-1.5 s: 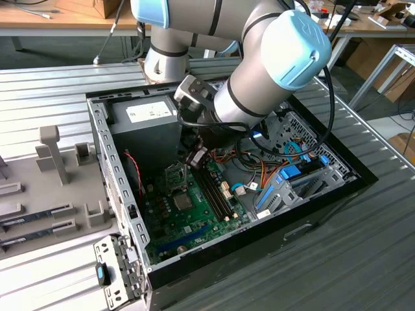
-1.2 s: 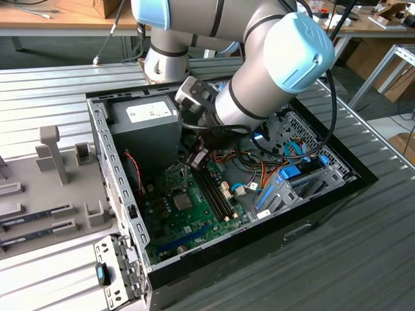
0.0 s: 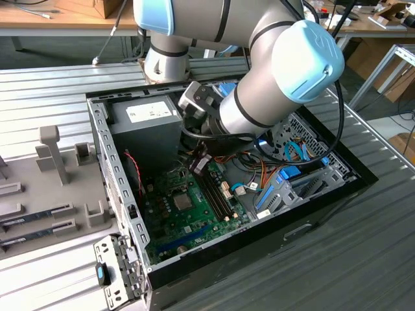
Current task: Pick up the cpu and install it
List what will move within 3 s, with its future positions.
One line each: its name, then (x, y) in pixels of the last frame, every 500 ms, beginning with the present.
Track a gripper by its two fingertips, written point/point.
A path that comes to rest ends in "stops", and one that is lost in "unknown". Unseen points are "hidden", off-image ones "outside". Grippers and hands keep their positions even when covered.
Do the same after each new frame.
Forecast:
metal CPU socket load plate: (178, 181) (179, 188) (181, 195) (182, 201) stops
gripper: (190, 164)/(190, 164) (192, 167)/(191, 167) (193, 170)/(193, 171) (194, 172)/(194, 173) (194, 170)/(193, 170) (196, 168)/(196, 168) (199, 169)/(199, 169)

